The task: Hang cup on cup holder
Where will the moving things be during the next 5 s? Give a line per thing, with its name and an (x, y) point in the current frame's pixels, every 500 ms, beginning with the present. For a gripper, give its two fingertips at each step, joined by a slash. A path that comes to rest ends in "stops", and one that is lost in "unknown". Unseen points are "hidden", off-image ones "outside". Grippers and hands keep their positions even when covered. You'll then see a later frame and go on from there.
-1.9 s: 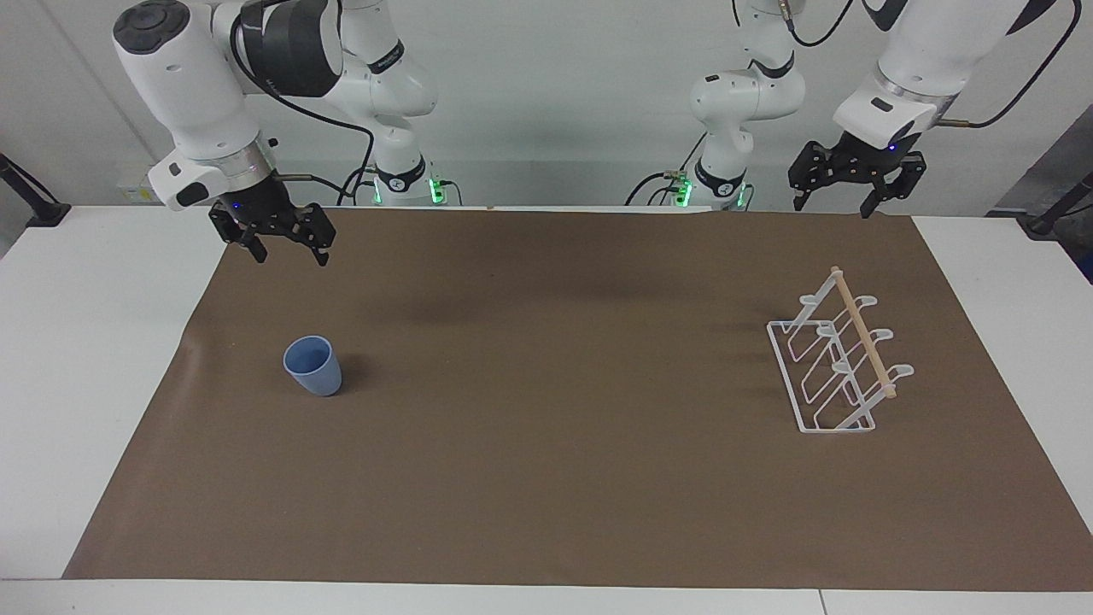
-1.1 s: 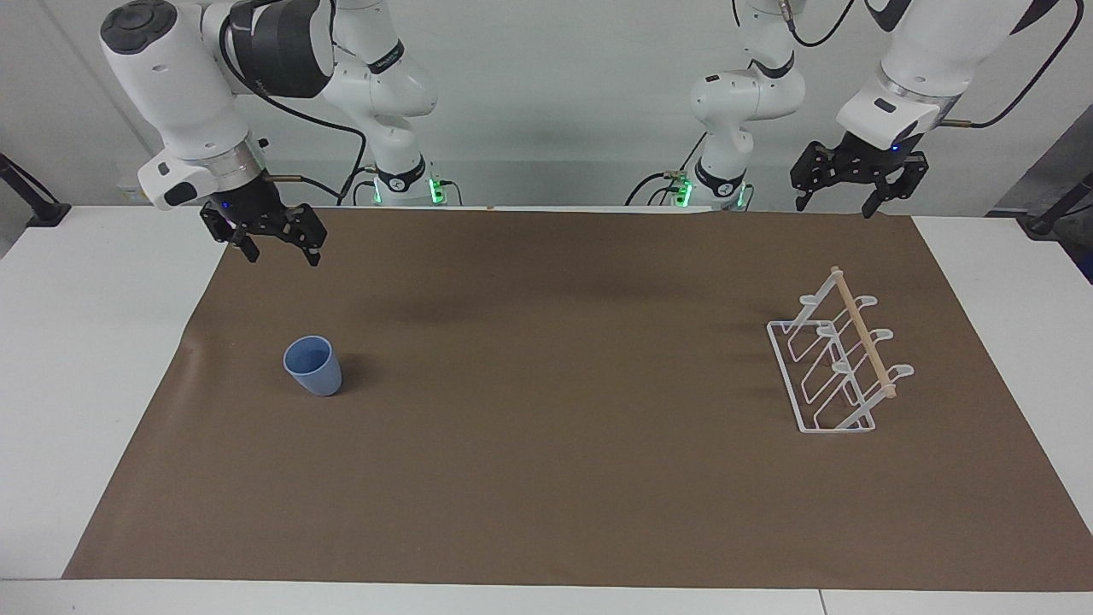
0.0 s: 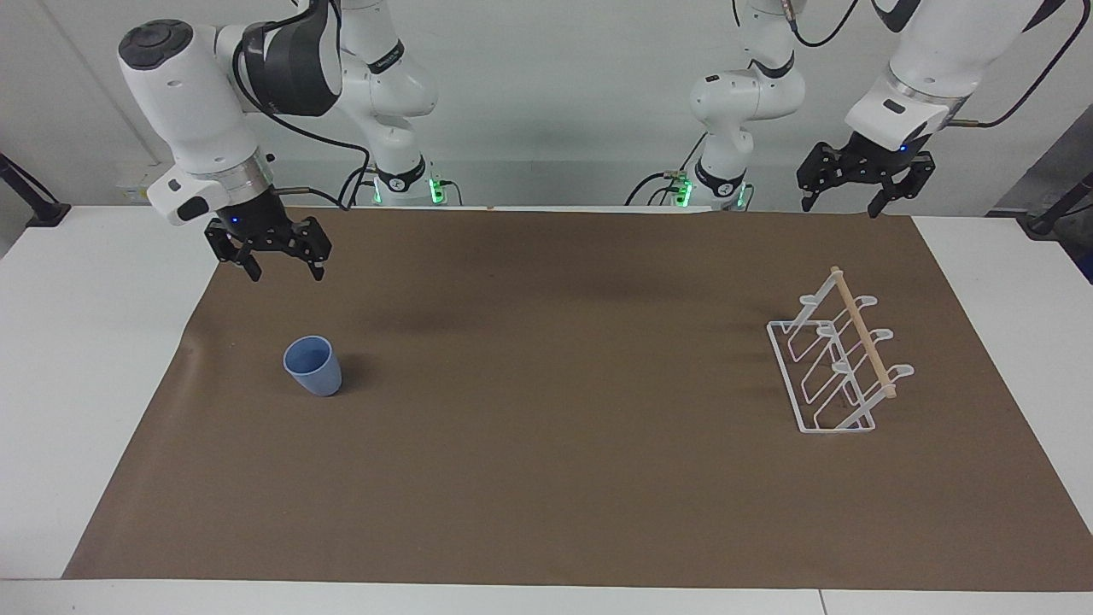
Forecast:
blue plastic cup: (312, 366) (312, 366) (312, 366) (312, 366) (312, 366) (312, 366) (312, 366) (313, 371) (306, 376) (306, 361) (344, 313)
robot's right gripper: (260, 277)/(318, 277) (280, 292)/(335, 291) (296, 314)/(349, 312) (305, 353)/(358, 350) (318, 358)/(369, 354) (323, 360)/(373, 357) (323, 363)/(367, 360) (331, 370)/(336, 369) (325, 371)/(328, 371) (327, 357)/(331, 356) (360, 286)/(364, 285)

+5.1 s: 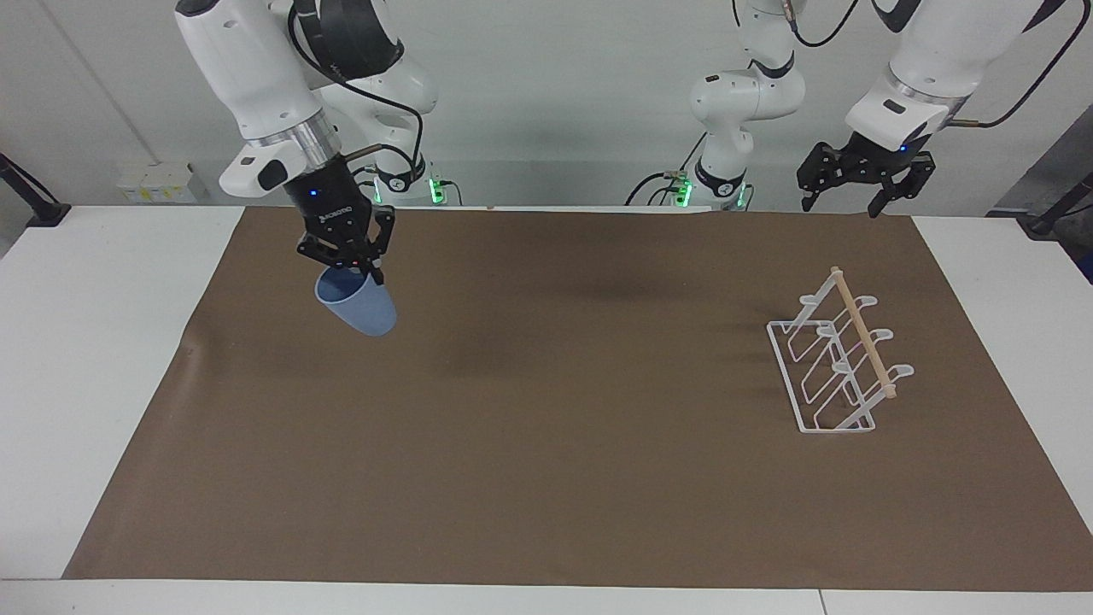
blue plastic cup: (355, 301) (452, 284) (550, 267) (650, 257) (666, 249) (679, 246) stops
robot's left gripper: (809, 209)/(871, 214) (802, 205)/(865, 220) (764, 204)/(814, 243) (728, 210)/(762, 254) (700, 208)/(723, 250) (687, 205)/(710, 247) (681, 207)/(704, 248) (673, 216)/(699, 256) (671, 221)/(698, 260) (680, 222)/(708, 261) (681, 222)/(714, 260)
robot's right gripper: (376, 283)/(379, 282) (481, 262)/(484, 261) (585, 248)/(588, 246) (659, 240)/(661, 239) (675, 227)/(677, 226) (686, 230)/(689, 229) stops

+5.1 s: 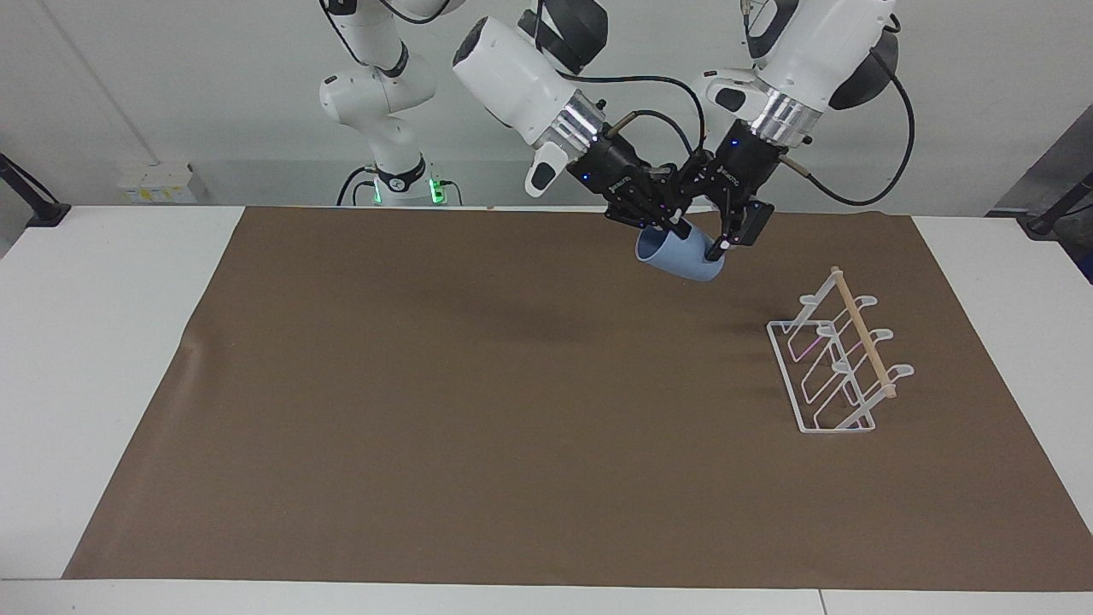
blue plastic cup: (680, 253) (680, 253) (678, 253) (678, 253) (678, 253) (671, 250) (671, 246) (682, 250) (716, 250) (781, 264) (840, 278)
robot's left gripper: (675, 223)/(709, 260) (666, 236)/(699, 272) (665, 245)/(693, 278) (665, 245)/(693, 278) (666, 244)/(693, 278) (665, 245)/(690, 276) (666, 244)/(691, 276) (677, 246)/(702, 278) (710, 245)/(732, 276) (781, 257)/(804, 283) (840, 275)/(860, 303)
robot's right gripper: (685, 236)/(687, 234) (685, 236)/(688, 235) (685, 236)/(688, 235) (685, 236)/(688, 235) (686, 236)/(688, 235) (681, 239)/(693, 234) (674, 241)/(697, 231) (650, 257)/(690, 238) (632, 269)/(678, 246) (576, 304)/(627, 275) (520, 308)/(576, 282)

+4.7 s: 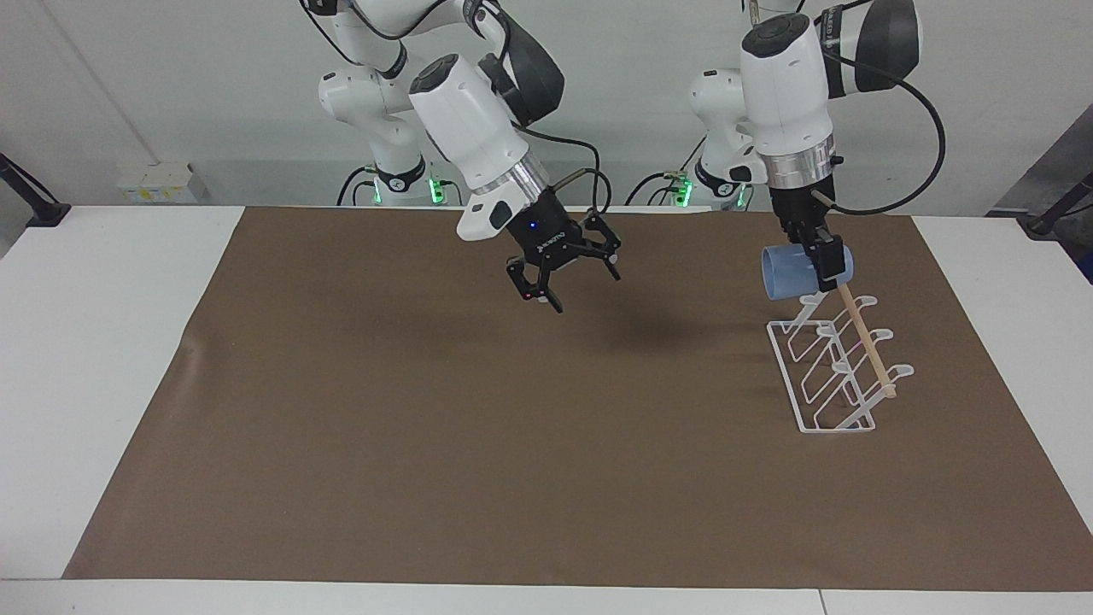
blue plastic cup: (806, 270) (859, 282) (909, 294) (887, 333) (876, 364) (872, 374) (872, 374) (875, 369) (875, 362) (876, 358) (859, 360)
robot's left gripper: (807, 264)/(829, 290) (867, 273)/(888, 301) (919, 281)/(938, 312) (902, 321)/(910, 354) (893, 360)/(894, 394) (891, 363)/(888, 396) (890, 364)/(885, 397) (895, 355)/(897, 388) (891, 350)/(895, 380) (901, 345)/(908, 376) (884, 346)/(887, 377)
robot's right gripper: (562, 309)/(615, 279) (483, 295)/(541, 271) (368, 273)/(433, 260) (294, 280)/(357, 276) (271, 276)/(332, 276) (265, 257)/(326, 257) (256, 254)/(316, 255) stops

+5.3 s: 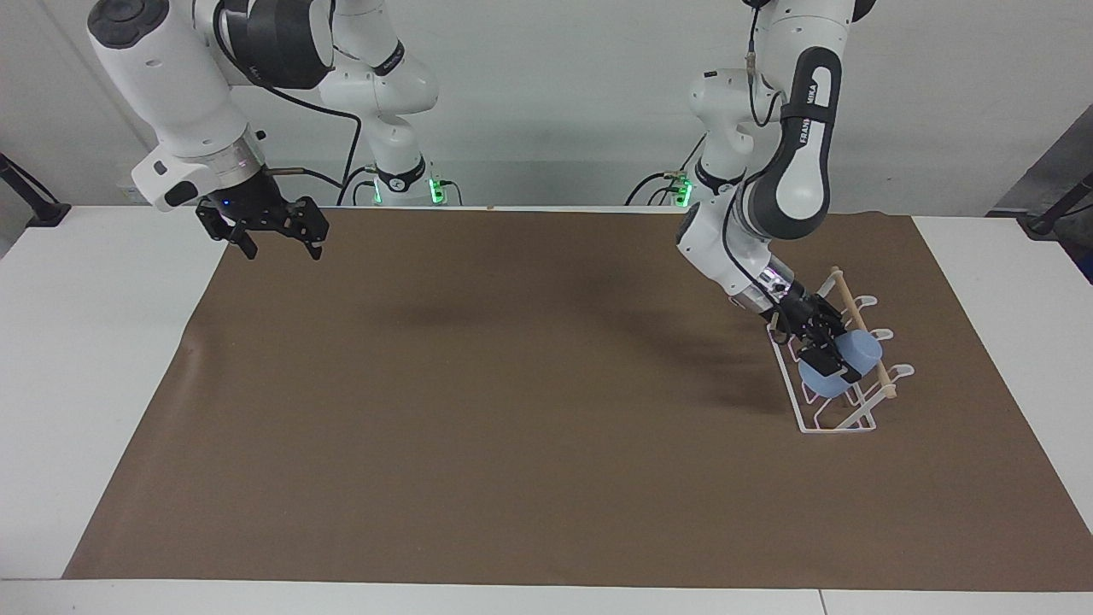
blue plastic cup: (840, 362) (832, 379) (823, 384) stops
robot's left gripper: (858, 352)/(858, 380) (872, 349)/(877, 384) (881, 336)/(913, 367) (881, 336)/(913, 367) (874, 334)/(912, 365) (871, 332)/(913, 361) (871, 332)/(913, 361) (863, 329)/(908, 356) (842, 316)/(873, 347) (834, 298)/(875, 328) (792, 264)/(851, 278)

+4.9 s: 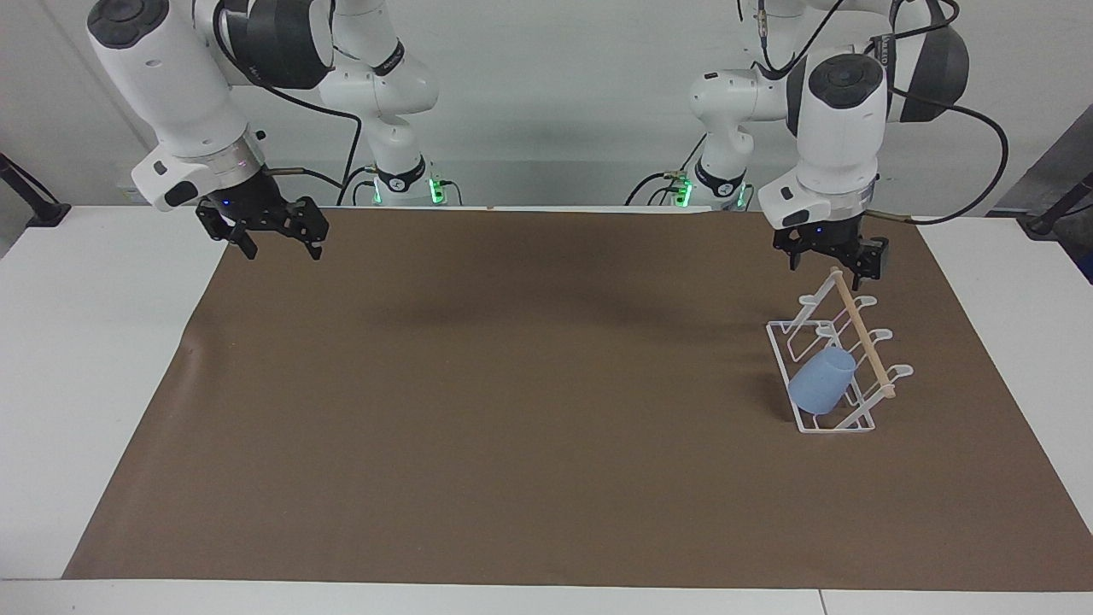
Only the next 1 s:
robot's left gripper: (800, 270)/(857, 288) (792, 254)/(850, 258) (813, 249)/(870, 250)

